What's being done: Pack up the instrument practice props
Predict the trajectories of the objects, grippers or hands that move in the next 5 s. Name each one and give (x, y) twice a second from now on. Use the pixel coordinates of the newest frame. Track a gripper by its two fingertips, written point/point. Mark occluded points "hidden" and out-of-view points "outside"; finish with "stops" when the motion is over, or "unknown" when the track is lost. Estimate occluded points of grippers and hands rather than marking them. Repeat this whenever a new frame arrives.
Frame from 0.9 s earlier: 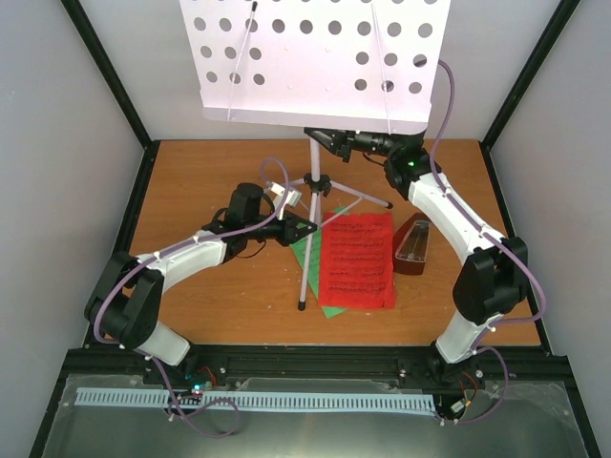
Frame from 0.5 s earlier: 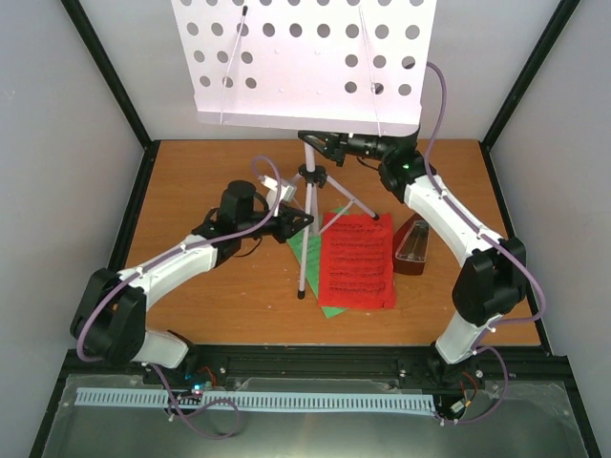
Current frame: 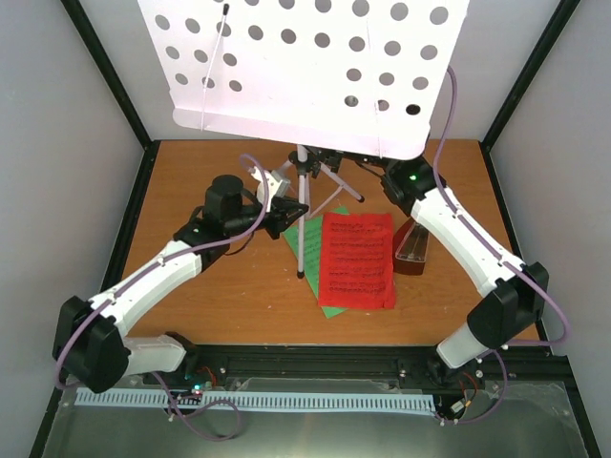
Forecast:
white folding music stand: (302, 113) (294, 115) (286, 124) (276, 163) (273, 198) (275, 214) (279, 222) (281, 229) (291, 227) stops
robot's left gripper: (302, 203)/(305, 205) (296, 203)/(299, 207) (290, 214)/(292, 217) (286, 247)/(289, 247) (282, 269)/(285, 268) (281, 274)/(284, 273) (285, 274)/(288, 273) (283, 270)/(286, 269) (283, 262)/(291, 261) (277, 220)/(301, 224) (194, 171)/(219, 164)
robot's right gripper: (291, 134)/(293, 125) (288, 146)/(291, 138) (278, 150)/(281, 145) (269, 184)/(273, 183) (267, 215)/(271, 216) (268, 227)/(272, 227) (273, 229)/(277, 230) (271, 229)/(279, 228) (272, 227)/(286, 222) (307, 204)/(335, 191) (427, 169)/(462, 176)

